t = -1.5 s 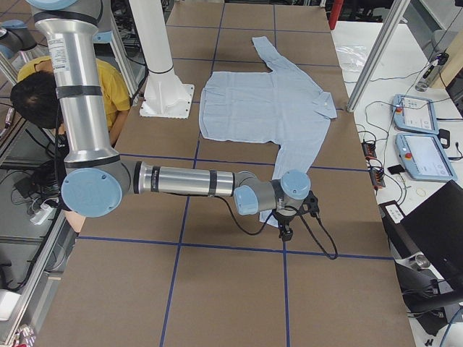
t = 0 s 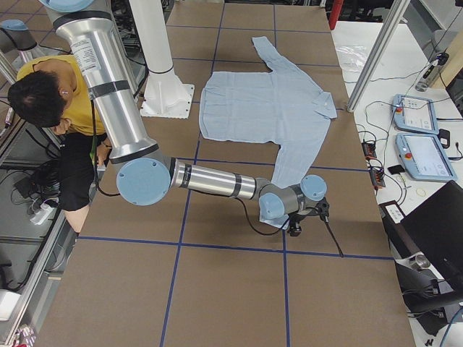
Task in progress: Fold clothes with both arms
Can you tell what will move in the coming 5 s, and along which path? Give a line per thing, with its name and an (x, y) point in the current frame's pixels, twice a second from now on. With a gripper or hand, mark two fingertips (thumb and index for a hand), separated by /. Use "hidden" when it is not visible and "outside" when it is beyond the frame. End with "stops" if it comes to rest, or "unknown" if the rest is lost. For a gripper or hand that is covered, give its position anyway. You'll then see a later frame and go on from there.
light blue shirt: (271, 116) (271, 116) (271, 115) (271, 115) (271, 114) (270, 112) (269, 109) (268, 107) stops
hand on the left: (64, 121)/(54, 128) (64, 120)/(54, 127) (64, 119)/(54, 126) (64, 118)/(54, 125) (64, 116)/(54, 123) (65, 114)/(55, 121) (66, 112)/(57, 117) (65, 117)/(56, 122) (64, 120)/(55, 127) stops
robot's right gripper: (287, 212)/(290, 231) (286, 215)/(288, 232) (284, 217)/(286, 233) (285, 220)/(286, 229) (286, 215)/(286, 215) (288, 181)/(288, 181) (291, 138)/(291, 138) (300, 103)/(300, 103) (298, 78)/(298, 79) (296, 73)/(296, 73) (295, 74)/(295, 74)

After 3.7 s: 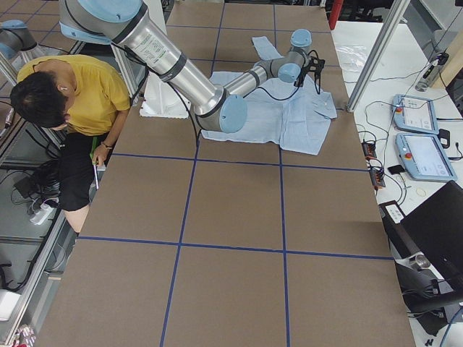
robot's left gripper: outside outside outside outside outside (271, 7)/(270, 11) (268, 26)/(268, 30) (267, 33)/(267, 37) (265, 35)/(265, 39) (264, 36)/(265, 40) (264, 39)/(264, 39)
robot's right gripper: (301, 89)/(301, 89) (297, 76)/(297, 76) (295, 73)/(295, 73) (293, 73)/(292, 75) (288, 67)/(283, 77) (290, 69)/(283, 83) (293, 78)/(285, 93) (292, 82)/(284, 97) stops

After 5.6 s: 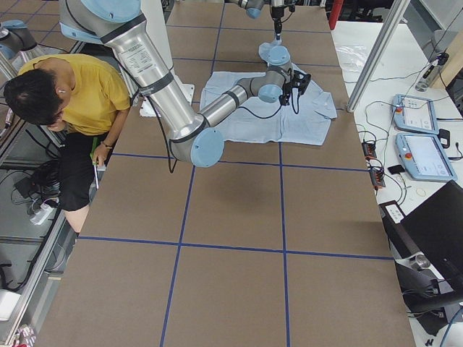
hand on the left: (61, 117)/(54, 123) (61, 118)/(54, 124) (61, 117)/(54, 123) (61, 116)/(54, 122) (59, 119)/(51, 124) (57, 124)/(48, 126) (60, 119)/(56, 113) (63, 115)/(62, 103) (60, 119)/(56, 113) (57, 123)/(49, 124) (58, 121)/(49, 125)
robot's left gripper: (275, 40)/(275, 40) (284, 57)/(284, 57) (290, 81)/(290, 81) (290, 90)/(290, 90) (286, 97)/(286, 97) (283, 99)/(287, 100) (276, 96)/(283, 97) (267, 78)/(273, 79) (268, 63)/(273, 63) stops
robot's right gripper: (295, 87)/(287, 103) (298, 97)/(291, 113) (298, 103)/(291, 119) (297, 105)/(290, 121) (297, 107)/(290, 123) (297, 112)/(290, 128) (286, 112)/(279, 128) (254, 123)/(245, 137) (229, 126)/(218, 138) (218, 130)/(208, 141) (214, 130)/(205, 140)

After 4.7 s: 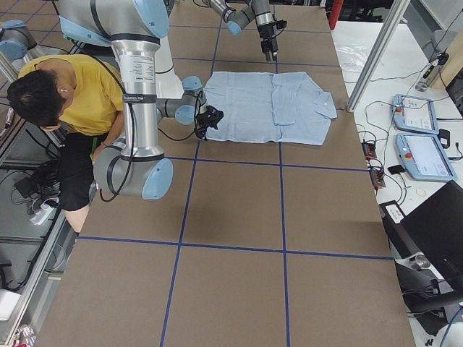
robot's left gripper: (269, 62)/(275, 61) (269, 62)/(275, 61) (270, 61)/(276, 61) (270, 61)/(276, 61) (269, 61)/(275, 61) (254, 55)/(259, 55) (232, 57)/(236, 59) (220, 64)/(225, 68) (216, 68)/(220, 73) (215, 72)/(217, 74) (213, 72)/(215, 75)
robot's right gripper: (216, 130)/(207, 140) (213, 131)/(205, 139) (213, 132)/(205, 139) (212, 133)/(206, 139) (209, 136)/(209, 136) (208, 131)/(208, 131) (207, 130)/(207, 130) stops

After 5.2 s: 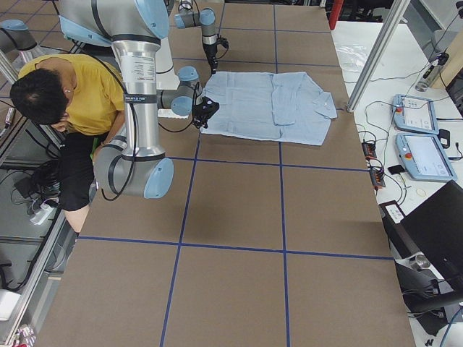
light blue shirt: (266, 107) (266, 106) (265, 106) (268, 105) (271, 105) (275, 105) (278, 106) (282, 108) (286, 108) stops
hand on the left: (64, 117)/(56, 123) (61, 121)/(52, 126) (58, 125)/(48, 128) (67, 136)/(59, 140) (79, 149)/(74, 155) (90, 161)/(89, 169) (93, 164)/(92, 172) stops
robot's left gripper: (213, 73)/(214, 74) (214, 73)/(214, 73) (212, 70)/(212, 70) (206, 58)/(206, 58) (218, 50)/(218, 50) (240, 41)/(240, 41) (259, 42)/(259, 42) (277, 57)/(277, 57) (293, 63)/(293, 63) (299, 66)/(299, 66) (301, 68)/(301, 68)
robot's right gripper: (206, 128)/(206, 128) (206, 127)/(206, 128) (203, 124)/(203, 124) (197, 117)/(197, 118) (211, 110)/(211, 110) (236, 102)/(236, 102) (261, 105)/(261, 105) (286, 118)/(286, 118) (303, 125)/(303, 125) (309, 132)/(309, 132) (310, 135)/(310, 135)

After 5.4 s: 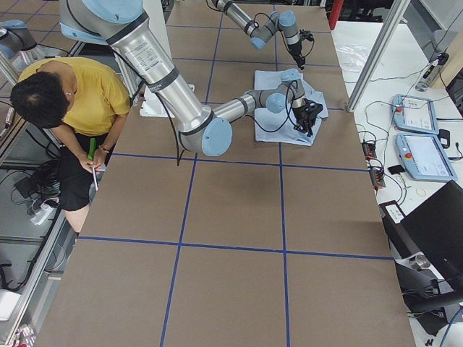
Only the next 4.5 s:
light blue shirt: (287, 108) (287, 108) (287, 108) (287, 108) (287, 108) (287, 108) (281, 111) (267, 116) (249, 121) (232, 126)
hand on the left: (93, 163)/(92, 172) (91, 163)/(91, 172) (90, 164)/(90, 173) (89, 164)/(89, 173) (87, 164)/(88, 172) (85, 163)/(86, 171) stops
robot's left gripper: (300, 67)/(302, 69) (300, 64)/(303, 67) (298, 62)/(301, 65) (297, 62)/(301, 64) (297, 62)/(300, 64) (297, 62)/(300, 64) (297, 61)/(300, 64) (293, 59)/(295, 61) (284, 59)/(287, 60) (269, 61)/(272, 62)
robot's right gripper: (310, 135)/(310, 136) (304, 126)/(294, 136) (273, 127)/(261, 139) (267, 133)/(255, 144) (266, 138)/(258, 145) (262, 139)/(262, 139) (248, 132)/(248, 132) (206, 127)/(206, 127) (175, 119)/(175, 119) (180, 114)/(174, 117)

